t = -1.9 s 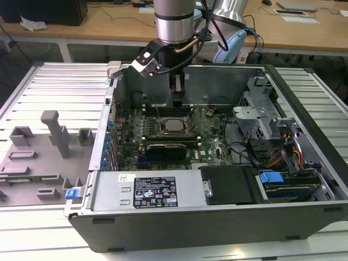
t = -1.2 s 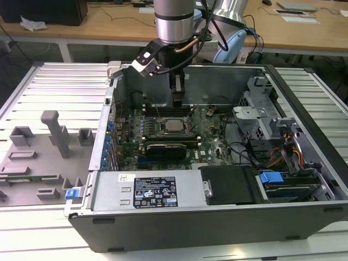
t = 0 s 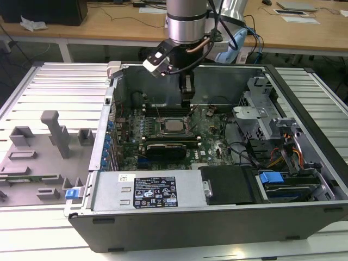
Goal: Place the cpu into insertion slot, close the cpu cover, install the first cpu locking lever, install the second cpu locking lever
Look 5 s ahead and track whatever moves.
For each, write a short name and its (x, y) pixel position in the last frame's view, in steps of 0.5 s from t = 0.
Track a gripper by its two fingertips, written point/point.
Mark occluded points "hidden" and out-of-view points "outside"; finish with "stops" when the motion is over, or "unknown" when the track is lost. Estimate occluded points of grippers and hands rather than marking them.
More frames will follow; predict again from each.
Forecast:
metal CPU socket cover: (192, 119) (192, 119) (192, 119) (192, 119) (192, 118) (191, 118) (188, 117) (183, 119) (175, 124) stops
gripper: (185, 107)/(185, 107) (198, 107)/(198, 107) (207, 107)/(207, 107) (207, 113)/(207, 113) (205, 113)/(205, 113) (203, 113)/(203, 113) (199, 113)/(199, 113) (195, 113)/(195, 113) (194, 113)/(193, 113) (192, 113)/(192, 113) (185, 116)/(185, 116)

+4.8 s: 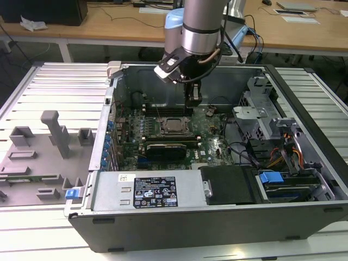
gripper: (188, 114)/(188, 114) (182, 117)/(182, 117) (176, 117)/(176, 116) (173, 119)/(173, 118) stops

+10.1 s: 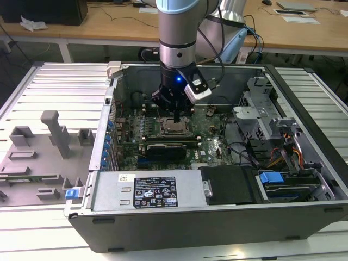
gripper: (177, 121)/(176, 121) (177, 121)/(176, 121) (177, 114)/(177, 114) (178, 113)/(177, 113) (177, 113)/(177, 113) (172, 113)/(172, 113) (166, 113)/(165, 113) (160, 113)/(160, 113) (153, 110)/(152, 110) (150, 106)/(150, 106) (149, 101)/(149, 101)

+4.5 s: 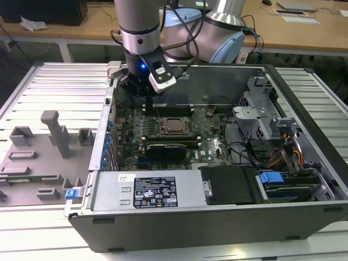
thin metal CPU locking lever: (157, 110) (160, 110) (163, 111) (166, 111) (168, 112) stops
gripper: (150, 106)/(150, 106) (149, 101)/(149, 101) (151, 101)/(151, 101) (161, 101)/(160, 101) (169, 101)/(169, 101) (170, 101)/(169, 101) (173, 102)/(173, 102) (173, 102)/(172, 102) (173, 106)/(172, 106) (173, 108)/(173, 108) (175, 109)/(174, 109)

